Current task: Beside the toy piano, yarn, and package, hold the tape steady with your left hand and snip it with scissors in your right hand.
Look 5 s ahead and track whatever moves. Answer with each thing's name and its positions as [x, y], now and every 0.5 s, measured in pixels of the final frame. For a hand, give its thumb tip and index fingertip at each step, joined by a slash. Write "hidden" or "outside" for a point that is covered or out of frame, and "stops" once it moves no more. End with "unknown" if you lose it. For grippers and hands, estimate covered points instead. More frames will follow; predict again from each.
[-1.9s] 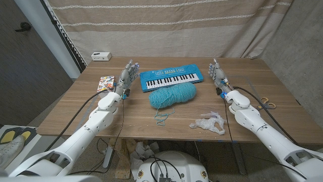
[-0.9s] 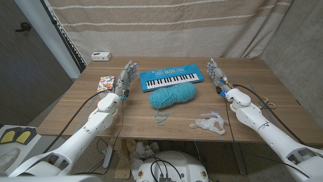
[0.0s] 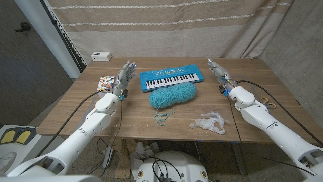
right robot hand: [208, 59]/[208, 63] [209, 60]/[211, 63] [211, 62]/[214, 62] [213, 64]/[216, 61] [216, 66]/[219, 61] [219, 68]/[223, 62] [221, 69]/[225, 62] [225, 71]/[229, 63] [228, 72]/[232, 63] [230, 74]/[234, 65] [233, 75]/[237, 66]

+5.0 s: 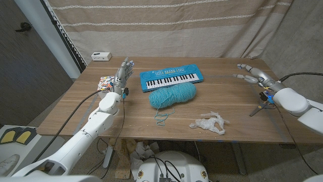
right robot hand: [233, 75]/[237, 66] [235, 77]/[240, 67] [240, 80]/[242, 69] [244, 83]/[244, 71] [248, 85]/[246, 74] [251, 87]/[249, 76] [253, 89]/[251, 77] [255, 92]/[252, 79] [257, 94]/[252, 82] [258, 97]/[252, 84] [259, 100]/[252, 87]

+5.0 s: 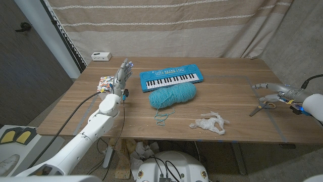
right robot hand: [259, 100]/[252, 86] [259, 101]/[252, 89] [259, 104]/[252, 93] [259, 106]/[251, 96] [260, 107]/[251, 98] [260, 109]/[251, 100] [260, 110]/[251, 102] [259, 111]/[250, 105] [259, 113]/[251, 106] [258, 113]/[251, 106] [255, 113]/[251, 107]

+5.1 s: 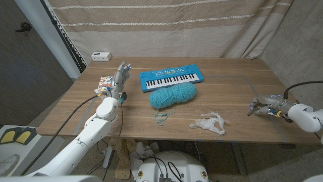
scissors with grey and yellow handles: [262, 108] [261, 109] [261, 110] [261, 110] [262, 111] [262, 112] [263, 114] [264, 113] [262, 107] [261, 104] [258, 100]
right robot hand: [254, 112]/[250, 107] [252, 110]/[248, 106] [250, 109]/[246, 104] [249, 108]/[244, 103] [250, 108]/[244, 103] [250, 108]/[243, 102] [250, 108]/[244, 103] [250, 108]/[245, 103] [248, 103]/[242, 99] [247, 100]/[242, 95] [247, 95]/[240, 90]

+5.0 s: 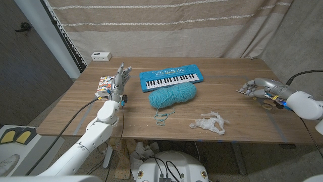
scissors with grey and yellow handles: [258, 100] [255, 95] [251, 89] [247, 84] [243, 81] [237, 78] [234, 75] [231, 71] [229, 68] [227, 65] [225, 62]
left robot hand: [123, 63]/[131, 67] [123, 62]/[131, 66] [123, 61]/[131, 65] [124, 60]/[132, 64] [124, 59]/[133, 63] [124, 58]/[133, 63] [125, 58]/[133, 63] [126, 57]/[134, 62] [127, 57]/[135, 62] stops
right robot hand: [247, 95]/[240, 90] [244, 90]/[238, 85] [241, 84]/[237, 77] [238, 77]/[235, 70] [234, 72]/[232, 64] [230, 68]/[230, 60] [228, 64]/[229, 56] [227, 61]/[229, 53] [226, 57]/[229, 49] [226, 54]/[229, 46] [224, 51]/[227, 43]

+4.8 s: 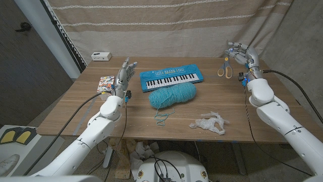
scissors with grey and yellow handles: [226, 63] [223, 61] [220, 59] [218, 58] [216, 57] [215, 56] [214, 55] [213, 55] [212, 55] stops
left robot hand: [129, 57]/[137, 62] [129, 56]/[138, 61] [131, 56]/[140, 60] [135, 55]/[143, 60] [139, 53]/[146, 59] [146, 55]/[150, 58] [153, 57]/[155, 56] [161, 58]/[160, 54] [168, 60]/[165, 53] [175, 61]/[170, 52] [178, 61]/[173, 52]
right robot hand: [225, 52]/[229, 44] [222, 50]/[225, 42] [220, 49]/[223, 40] [218, 48]/[221, 39] [217, 47]/[220, 38] [216, 46]/[220, 37] [216, 45]/[220, 37] [215, 45]/[219, 37] [214, 45]/[218, 37] stops

